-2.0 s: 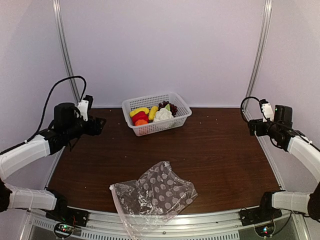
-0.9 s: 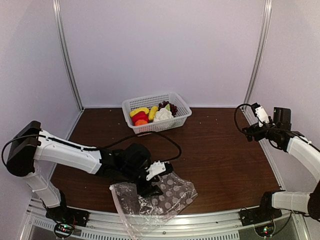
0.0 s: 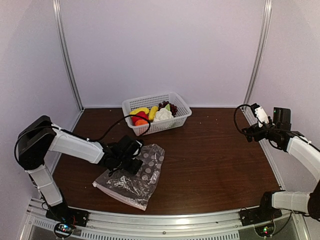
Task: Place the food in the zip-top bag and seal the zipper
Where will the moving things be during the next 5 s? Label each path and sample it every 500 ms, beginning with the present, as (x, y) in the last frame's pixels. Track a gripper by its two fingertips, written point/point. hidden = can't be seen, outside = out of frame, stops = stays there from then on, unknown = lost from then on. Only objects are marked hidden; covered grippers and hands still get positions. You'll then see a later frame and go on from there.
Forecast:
clear dotted zip-top bag: (133, 177) (118, 167) stops
white perforated basket: (157, 114) (157, 114) (157, 114) (157, 114) (162, 117) (187, 130) (201, 141) (201, 141) (201, 141) (199, 141) (191, 141)
red bell pepper: (139, 118) (139, 118) (139, 118) (140, 118) (144, 121) (164, 136) (181, 148) (181, 148) (181, 148) (181, 149) (180, 153)
small orange pumpkin: (142, 125) (142, 125) (142, 125) (142, 125) (147, 128) (173, 145) (191, 157) (191, 157) (191, 157) (192, 158) (193, 160)
yellow squash: (139, 112) (139, 112) (139, 112) (139, 112) (143, 114) (162, 128) (178, 139) (178, 139) (178, 139) (176, 141) (170, 146)
yellow corn cob: (153, 113) (153, 113) (153, 113) (153, 113) (157, 115) (177, 129) (194, 140) (194, 140) (194, 140) (192, 140) (184, 140)
white cauliflower: (163, 115) (163, 115) (163, 115) (164, 115) (168, 118) (190, 134) (209, 146) (209, 146) (209, 146) (207, 145) (202, 143)
dark purple grapes: (168, 108) (168, 108) (168, 108) (168, 108) (172, 110) (191, 122) (209, 133) (209, 133) (209, 133) (205, 132) (193, 131)
robot's left gripper: (128, 158)/(139, 165) (120, 137)/(134, 144) (128, 101)/(144, 106) (120, 112)/(133, 112) (128, 123)/(138, 122) (154, 146)/(168, 148) (159, 141)/(178, 149) (156, 113)/(166, 124) (164, 116)/(171, 123) (169, 126)/(171, 128) (162, 133)/(164, 134)

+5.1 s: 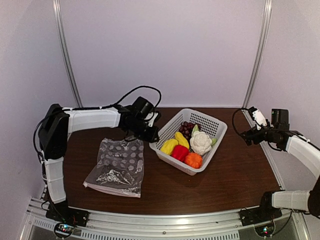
clear dotted zip-top bag: (118, 167) (118, 167) (118, 167) (118, 167) (118, 167) (118, 167) (118, 167) (118, 167) (119, 166) (124, 155) (131, 129)
white perforated basket: (189, 142) (213, 151) stops
red bell pepper: (179, 154) (208, 167) (208, 167) (208, 167) (208, 167) (209, 169) stops
small orange pumpkin: (193, 160) (223, 171) (223, 172) (223, 172) (223, 172) (224, 171) stops
yellow squash: (169, 147) (194, 162) (194, 162) (194, 162) (194, 162) (195, 166) (195, 170) stops
yellow corn cob: (182, 140) (203, 152) (203, 152) (203, 152) (203, 152) (201, 154) (198, 157) stops
white cauliflower: (201, 142) (223, 150) (223, 150) (223, 150) (223, 150) (220, 150) (215, 149) stops
dark purple grapes: (189, 130) (206, 140) (206, 140) (206, 140) (206, 140) (201, 141) (195, 143) stops
robot's left gripper: (157, 140)/(159, 141) (182, 158)/(187, 158) (157, 141)/(169, 149) (123, 161)/(126, 176) (112, 172)/(112, 186) (111, 175)/(111, 188) (114, 182)/(112, 196) (116, 182)/(113, 193) (113, 181)/(111, 188) (124, 164)/(124, 164) (126, 128)/(126, 128)
robot's right gripper: (241, 134)/(256, 126) (240, 136)/(255, 128) (239, 131)/(252, 122) (218, 154)/(220, 136) (211, 182)/(209, 170) (222, 182)/(221, 178) (221, 178)/(219, 164) (221, 178)/(219, 164) (222, 176)/(221, 162) (217, 163)/(218, 147) (185, 115)/(196, 101)

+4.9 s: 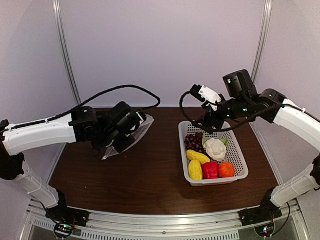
clear dotted zip-top bag: (125, 134) (147, 115) (127, 107) (131, 119) (136, 116) (137, 113) (120, 110) (113, 111) (133, 126) (135, 128) (132, 125)
robot's left gripper: (125, 135)/(125, 135) (133, 113)/(133, 113) (120, 104)/(120, 104) (132, 110)/(132, 110) (133, 113)/(133, 113) (126, 115)/(126, 115) (118, 113)/(118, 113) (94, 105)/(94, 105) (136, 136)/(136, 136) (132, 130)/(132, 130) (138, 130)/(138, 130)
robot's right gripper: (193, 124)/(203, 108) (160, 96)/(170, 89) (145, 104)/(153, 97) (136, 105)/(147, 97) (143, 107)/(147, 105) (157, 99)/(158, 99) (142, 114)/(151, 106) (200, 111)/(208, 100) (210, 149)/(216, 136) (213, 162)/(218, 149) (209, 158)/(213, 145)

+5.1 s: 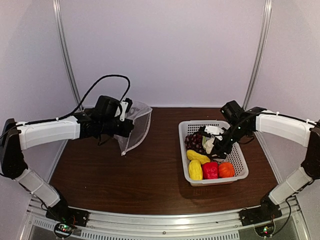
clear dotted zip-top bag: (131, 125) (125, 127) (126, 127) (128, 129) (135, 131) (146, 131) (148, 133) (148, 136) (146, 138) (143, 139) (139, 122)
red bell pepper: (210, 170) (210, 170) (209, 171) (210, 159) (201, 137) (173, 119) (166, 119) (166, 120) (160, 128) (147, 147) (140, 141)
robot's left gripper: (133, 127)/(133, 127) (131, 126)/(131, 126) (131, 125)/(131, 125) (134, 127)/(134, 127) (143, 131)/(143, 131) (155, 124)/(155, 124) (155, 120)/(155, 120) (158, 121)/(158, 121) (158, 122)/(158, 122) (156, 125)/(156, 125) (138, 104)/(138, 104)
robot's right gripper: (210, 157)/(214, 145) (214, 166)/(217, 154) (209, 176)/(213, 164) (212, 165)/(215, 153) (211, 129)/(215, 116) (176, 116)/(180, 104) (168, 120)/(173, 108) (165, 124)/(172, 112) (162, 124)/(169, 111) (168, 122)/(176, 106) (203, 116)/(212, 102)

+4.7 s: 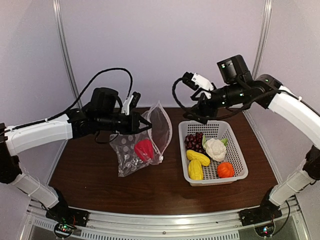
clear dotted zip-top bag: (141, 140) (139, 113) (130, 121) (148, 141) (149, 143) (146, 141) stops
red bell pepper: (144, 150) (138, 136) (132, 143) (133, 146) stops
small orange pumpkin: (226, 170) (226, 170) (226, 170) (226, 170) (226, 170) (224, 169) (223, 168) (222, 167) (222, 168) (221, 169) (221, 162)
robot's left gripper: (151, 126)/(151, 126) (132, 98)/(132, 98) (118, 102)/(118, 102) (157, 141)/(157, 141) (156, 145)/(156, 145) (149, 135)/(149, 135) (147, 133)/(147, 133) (146, 133)/(146, 133) (147, 134)/(147, 134) (149, 137)/(149, 137) (150, 137)/(150, 137)
robot's right gripper: (184, 115)/(192, 99) (206, 118)/(215, 103) (216, 137)/(225, 123) (223, 157)/(230, 142) (226, 165)/(232, 148) (225, 167)/(229, 150) (225, 170)/(228, 154) (225, 177)/(228, 160) (222, 172)/(224, 159) (222, 167)/(226, 151) (222, 176)/(226, 161)

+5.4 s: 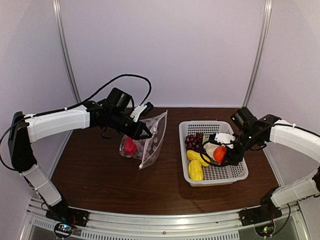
clear dotted zip-top bag: (146, 140) (150, 137) (155, 135) (160, 135) (162, 134) (161, 134) (161, 134) (161, 134) stops
red bell pepper: (131, 146) (139, 149) (146, 152) (151, 153) (155, 154) (154, 154) (153, 154) stops
small orange pumpkin: (222, 155) (195, 134) (171, 115) (163, 111) (165, 111) (170, 112) (171, 115) (169, 123) (167, 131) (159, 136) (154, 140)
robot's left gripper: (151, 136)/(151, 136) (155, 133)/(155, 133) (160, 120)/(160, 120) stops
robot's right gripper: (222, 163)/(226, 150) (204, 128)/(206, 115) (171, 121)/(171, 111) (162, 115)/(164, 110) (163, 118)/(166, 113) (167, 117)/(174, 112) (170, 119)/(179, 111) (165, 121)/(177, 105) (175, 112)/(189, 99) (173, 117)/(185, 107) (167, 112)/(179, 105)

